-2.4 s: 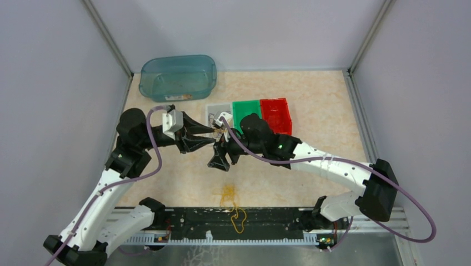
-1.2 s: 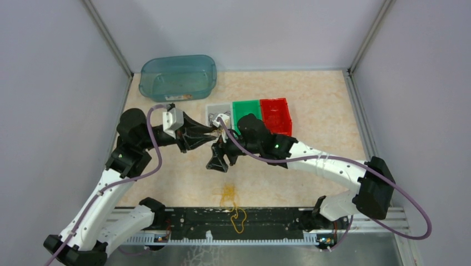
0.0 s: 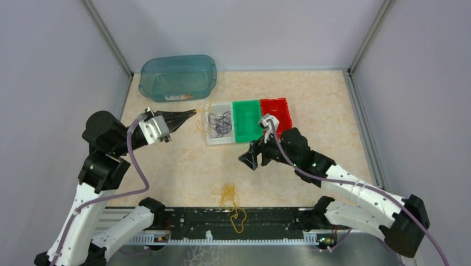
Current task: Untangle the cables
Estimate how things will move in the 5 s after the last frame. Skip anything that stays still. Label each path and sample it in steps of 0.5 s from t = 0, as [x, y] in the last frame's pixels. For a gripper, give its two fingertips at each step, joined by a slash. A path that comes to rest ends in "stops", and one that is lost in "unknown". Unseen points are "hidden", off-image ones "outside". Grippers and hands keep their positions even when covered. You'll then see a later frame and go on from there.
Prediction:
yellow cable: [202, 122] [222, 142] [229, 137] [239, 129] [248, 123] [249, 121] [252, 118] [252, 118] [252, 118] hidden [251, 118]
robot's left gripper: [196, 112]/[196, 112] [209, 126]/[209, 126] [221, 128]/[221, 128] [231, 122]/[231, 122] [241, 103]/[241, 103] [245, 102]/[245, 102] [246, 80]/[246, 80] [243, 101]/[243, 101] [243, 118]/[243, 118] [248, 112]/[248, 119] [243, 101]/[241, 123]
robot's right gripper: [239, 157]/[250, 147] [253, 146]/[265, 139] [255, 143]/[267, 136] [253, 140]/[266, 132] [270, 130]/[284, 128] [276, 130]/[290, 129] [276, 131]/[289, 130] [276, 131]/[289, 130] [275, 132]/[288, 131] [275, 135]/[288, 134] [272, 137]/[286, 135]

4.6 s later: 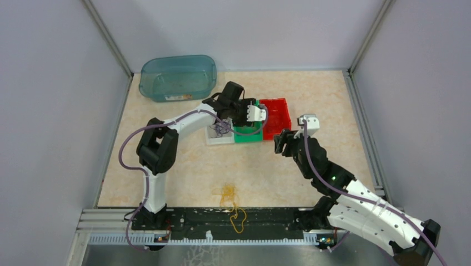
yellow cable: [234, 210] [234, 210] [234, 210] [234, 210] [233, 202] [230, 179] [229, 169] [230, 171] [235, 164] [235, 145] [228, 121]
yellow cable: [229, 197] [229, 197] [229, 197] [229, 197] [229, 190] [231, 171] [231, 167] [233, 173] [240, 171] [246, 168] [246, 168]
robot's left gripper: [248, 108]/[247, 122] [239, 101]/[237, 123] [219, 158]/[213, 176] [218, 177]/[212, 193] [219, 184]/[217, 188] [222, 158]/[222, 158] [223, 149]/[223, 149] [227, 150]/[227, 150] [232, 144]/[232, 144] [234, 133]/[234, 133] [229, 117]/[229, 117]
robot's right gripper: [275, 135]/[288, 134] [267, 139]/[282, 137] [252, 155]/[264, 149] [252, 154]/[265, 149] [254, 152]/[266, 147] [250, 149]/[263, 143] [233, 150]/[244, 143] [226, 154]/[233, 147] [219, 153]/[228, 146] [225, 150]/[234, 147] [230, 157]/[238, 154]

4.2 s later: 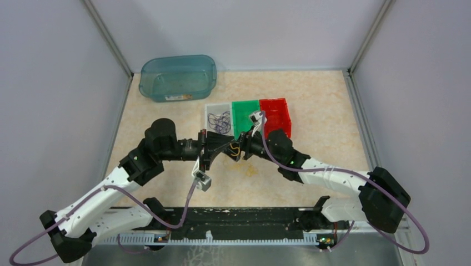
yellow cable: [239, 157] [232, 134] [224, 110] [215, 82] [205, 51] [233, 96] [246, 116] [247, 117] [247, 114] [247, 119] [247, 124]
yellow cable: [247, 168] [246, 168] [246, 168] [244, 170] [235, 184] [230, 185] stops
robot's left gripper: [234, 140]/[234, 140] [233, 127]/[233, 127] [225, 105]/[225, 105] [210, 61]/[210, 61] [172, 6]/[172, 6] [223, 62]/[223, 62] [239, 81]/[239, 81] [243, 78]/[243, 78] [240, 61]/[240, 61] [242, 83]/[242, 83] [242, 104]/[242, 104]
robot's right gripper: [220, 149]/[229, 144] [227, 152]/[235, 149] [233, 159]/[241, 157] [239, 166]/[247, 165] [243, 169]/[253, 168] [247, 158]/[260, 155] [258, 148]/[272, 146] [263, 146]/[277, 145] [264, 146]/[277, 146] [266, 145]/[279, 145] [269, 145]/[281, 145]

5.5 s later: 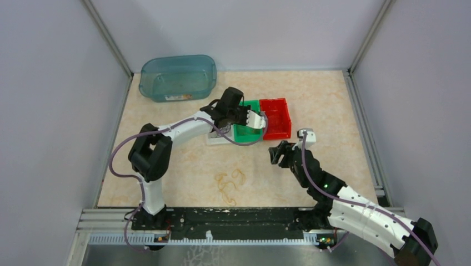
yellow cable: [230, 185] [230, 185] [229, 186] [229, 187] [228, 187] [227, 187] [227, 187] [225, 183] [221, 176] [239, 124] [248, 121]
robot's left gripper: [246, 114]/[246, 114] [248, 108]/[247, 123] [237, 93]/[237, 116] [196, 103]/[203, 125] [188, 103]/[198, 123] [179, 100]/[191, 119] [179, 100]/[190, 119] [179, 99]/[190, 119] [176, 102]/[188, 121] [174, 107]/[186, 126] [174, 108]/[186, 127]
robot's right gripper: [270, 148]/[283, 148] [271, 148]/[283, 149] [251, 165]/[263, 161] [231, 181]/[239, 174] [239, 182]/[250, 173] [236, 184]/[247, 174] [228, 195]/[238, 185] [221, 198]/[227, 189] [225, 189]/[225, 189] [238, 120]/[238, 120] [247, 95]/[247, 94]

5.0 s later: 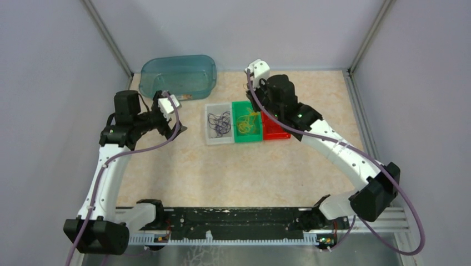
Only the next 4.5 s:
robot's left gripper: [174, 108]/[186, 127] [173, 108]/[186, 127] [173, 108]/[185, 127] [172, 106]/[185, 125] [172, 108]/[185, 126] [167, 108]/[183, 122] [163, 110]/[181, 119] [171, 129]/[188, 135] [168, 131]/[186, 136] [167, 124]/[185, 128]
robot's right gripper: [247, 94]/[247, 94] [242, 93]/[242, 93] [241, 102]/[241, 102] [243, 116]/[243, 116] [245, 125]/[247, 124] [242, 108]/[255, 102] [285, 105]/[308, 107] [327, 131]/[348, 142] [313, 128]/[334, 135] [307, 128]/[328, 132]

